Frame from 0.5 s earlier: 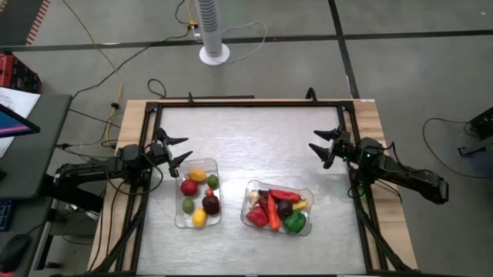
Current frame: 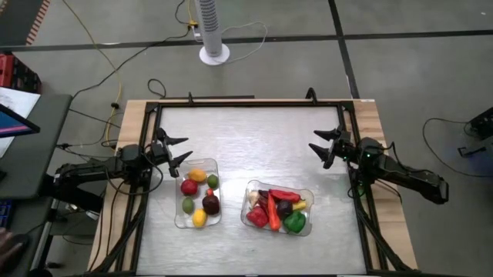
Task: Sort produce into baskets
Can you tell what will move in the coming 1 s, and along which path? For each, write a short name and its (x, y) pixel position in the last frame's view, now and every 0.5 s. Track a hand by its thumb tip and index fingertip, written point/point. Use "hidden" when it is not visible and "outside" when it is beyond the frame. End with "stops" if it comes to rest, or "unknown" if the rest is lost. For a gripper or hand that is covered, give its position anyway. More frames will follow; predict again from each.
human hand: (1, 232)/(5, 230) (2, 238)/(18, 230) (2, 239)/(20, 231)

